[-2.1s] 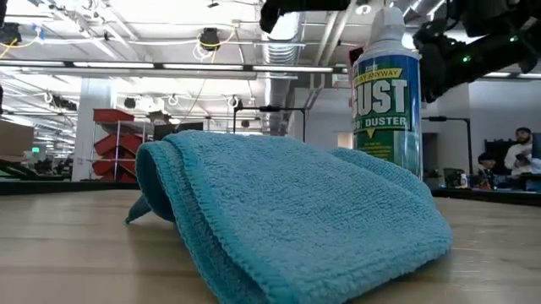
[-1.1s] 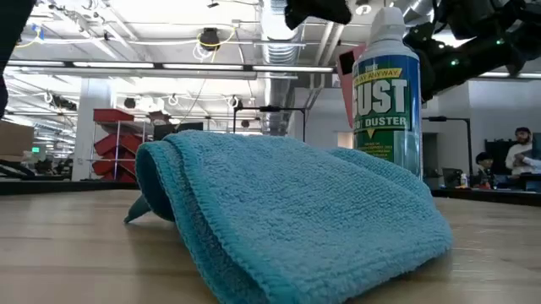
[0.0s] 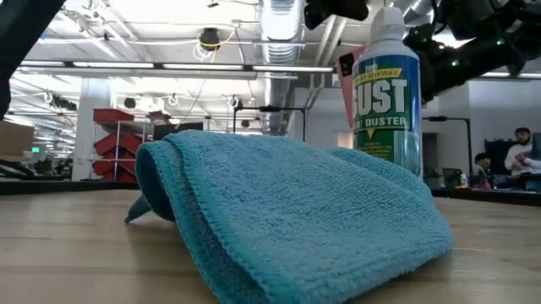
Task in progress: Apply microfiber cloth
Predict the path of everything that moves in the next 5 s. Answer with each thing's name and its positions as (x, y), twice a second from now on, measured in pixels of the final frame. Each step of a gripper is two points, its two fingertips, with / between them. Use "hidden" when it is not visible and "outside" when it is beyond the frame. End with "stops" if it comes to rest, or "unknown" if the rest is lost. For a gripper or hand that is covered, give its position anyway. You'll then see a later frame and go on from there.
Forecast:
left gripper: (368, 12)/(363, 19) (375, 3)/(370, 10) (379, 9)/(374, 15) (382, 18)/(377, 24) (383, 19)/(378, 26) (384, 26)/(379, 32) (383, 28)/(378, 35) (384, 27)/(379, 34) (385, 25)/(380, 32) (385, 30)/(380, 37) (385, 30)/(380, 37)

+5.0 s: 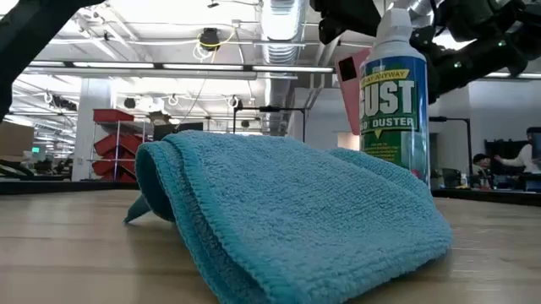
pink smartphone: (367, 91) (367, 91) (367, 91) (367, 91) (368, 93) (369, 94) (369, 95) (380, 82) (399, 65) (413, 49) (426, 21)
Gust air duster can: (395, 118) (395, 118) (395, 118) (395, 118) (396, 118) (397, 118) (398, 118) (406, 119) stops
left gripper: (385, 30)/(380, 37) (386, 25)/(381, 31) (391, 19)/(385, 26) (391, 22)/(386, 29) (391, 26)/(385, 33) (390, 30)/(385, 37) (389, 35)/(384, 41) outside outside outside outside
right gripper: (378, 104)/(381, 106) (378, 104)/(381, 106) (378, 104)/(381, 106) (378, 104)/(381, 106) (379, 105)/(382, 108) (380, 106)/(383, 109) (380, 107)/(384, 110) (391, 95)/(394, 97) (408, 80)/(412, 83) (420, 65)/(423, 68) (433, 41)/(437, 43)

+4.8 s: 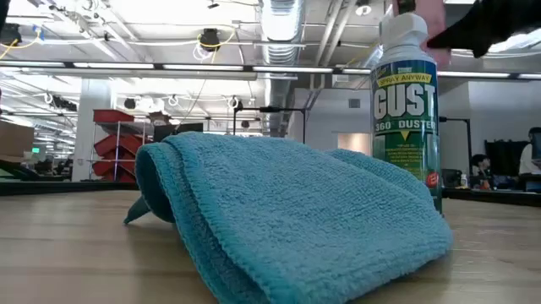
pink smartphone: (420, 24) (434, 16) (433, 17) (446, 2) (473, 2) (474, 2) (475, 1) (470, 3) (426, 50) (406, 45) (406, 37)
left gripper: outside outside (161, 25)/(172, 4) (177, 51)/(194, 17) (170, 53)/(184, 17) (184, 42)/(198, 12) (199, 30)/(212, 6) (210, 20)/(222, 2) (203, 40)/(215, 26) (191, 87)/(232, 66) (188, 129)/(228, 110)
right gripper: (427, 44)/(431, 46) (441, 35)/(445, 39) (438, 35)/(442, 38) (454, 10)/(457, 15) (481, 14)/(483, 20) (484, 9)/(486, 13) (486, 4)/(490, 6) (482, 10)/(485, 14) (438, 74)/(442, 79) (418, 71)/(422, 75) (417, 63)/(421, 67)

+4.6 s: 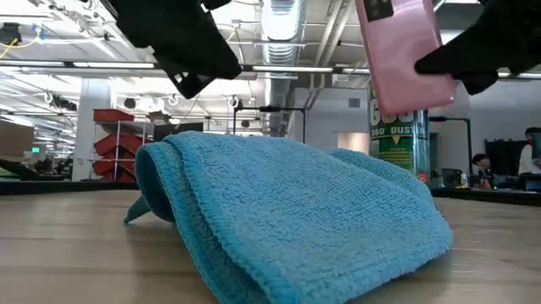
blue microfiber cloth: (292, 213) (287, 219) (281, 226) (277, 222) (276, 176) (275, 129) (274, 82) (271, 35) (265, 4) stops
pink smartphone: (403, 41) (406, 37) (409, 33) (410, 29) (403, 28) (396, 26) (373, 23) (326, 16) (295, 5) (287, 8) (282, 6)
Gust air duster can: (398, 124) (398, 124) (398, 124) (398, 124) (398, 124) (398, 124) (391, 125) (372, 128) (361, 130) (351, 130) (348, 130)
left gripper: (188, 98)/(237, 74) (188, 137)/(226, 120) (188, 176)/(216, 165) (190, 196)/(210, 191) (202, 144)/(220, 139) (214, 92)/(230, 88) (221, 61)/(236, 57) outside outside outside outside
right gripper: (415, 67)/(419, 71) (417, 62)/(422, 66) (420, 57)/(424, 62) (420, 53)/(425, 58) (413, 52)/(417, 57) (406, 51)/(410, 56) (381, 46)/(386, 50) (331, 33)/(335, 37) (299, 15)/(303, 19) (289, 18)/(293, 22) (285, 17)/(289, 21)

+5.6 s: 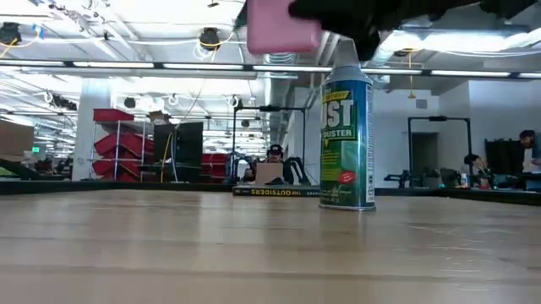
blue microfiber cloth: (254, 0) hidden hidden hidden (252, 0) (227, 0) (247, 0) hidden hidden hidden (179, 16)
pink smartphone: (284, 7) (282, 7) (277, 21) (276, 11) (274, 0) (272, 0) (276, 0) (273, 0) (275, 0) stops
right gripper: (288, 10)/(292, 15) (285, 16)/(289, 20) (278, 38)/(283, 41) outside outside outside outside outside outside outside outside

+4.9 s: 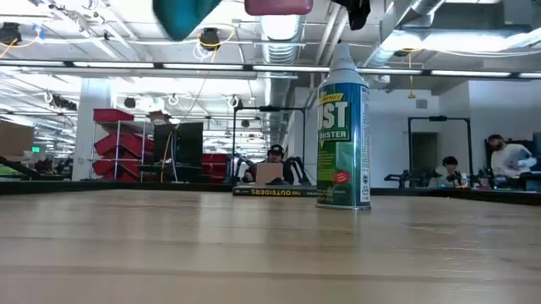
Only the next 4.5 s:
blue microfiber cloth: (186, 0) (151, 78) (128, 138) (125, 170) (128, 186) (127, 190) stops
pink smartphone: (278, 0) (281, 0) (282, 0) (283, 0) (284, 0) (298, 1) (326, 15) (394, 76) (462, 138) (448, 149)
left gripper: outside (131, 64)/(128, 72) (122, 93)/(120, 100) (114, 137)/(112, 145) (119, 166)/(107, 179) (124, 102)/(115, 111) (128, 33)/(123, 37) stops
right gripper: outside outside outside outside outside outside (332, 22)/(336, 25) (402, 87)/(406, 90) (473, 152)/(477, 154) (456, 163)/(461, 164)

